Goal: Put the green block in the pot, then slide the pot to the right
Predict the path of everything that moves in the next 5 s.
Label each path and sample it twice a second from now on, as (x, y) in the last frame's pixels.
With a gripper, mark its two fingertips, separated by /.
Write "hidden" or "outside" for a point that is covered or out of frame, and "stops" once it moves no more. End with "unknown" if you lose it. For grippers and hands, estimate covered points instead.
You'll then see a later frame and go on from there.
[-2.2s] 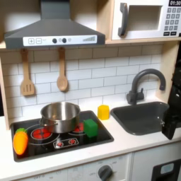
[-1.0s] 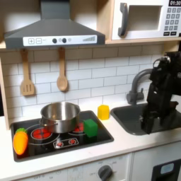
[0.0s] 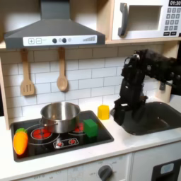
gripper: (118, 123)/(132, 119) (109, 120)/(123, 116) (101, 118)/(114, 114) (96, 116)/(109, 113) (92, 117)/(104, 113) (88, 119)/(101, 116) (86, 122)/(99, 118) (85, 126)/(97, 122) (85, 129)/(97, 126) (84, 132)/(96, 128) (84, 132)/(96, 129)

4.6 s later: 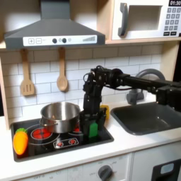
green block: (91, 128) (91, 128) (91, 128) (91, 128) (92, 128) (92, 128) (93, 128) (95, 125) (93, 117) (85, 110) (78, 104)
gripper: (84, 132)/(96, 129) (84, 132)/(96, 129) (85, 136)/(97, 132) (85, 136)/(97, 132) (84, 135)/(96, 132) (85, 134)/(95, 131) (88, 133)/(94, 132) (90, 130)/(96, 128) (87, 121)/(94, 119) (81, 109)/(87, 107) (72, 105)/(78, 103)

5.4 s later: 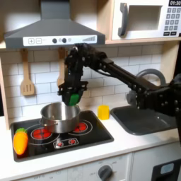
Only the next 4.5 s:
green block: (72, 98) (67, 103) (63, 109) (57, 119) (57, 119) (57, 119) (57, 119) (64, 120) (70, 121) (77, 122)
steel pot: (60, 117) (60, 117) (60, 117) (60, 117) (60, 117) (60, 117) (61, 118) (67, 119) (73, 120) (80, 121)
gripper: (65, 103)/(71, 101) (60, 109)/(66, 108) (58, 107)/(66, 106) (54, 106)/(67, 104) (55, 107)/(68, 106) (56, 111)/(70, 110) (59, 117)/(72, 115) (64, 119)/(78, 117) (70, 119)/(84, 117) (78, 121)/(92, 119)

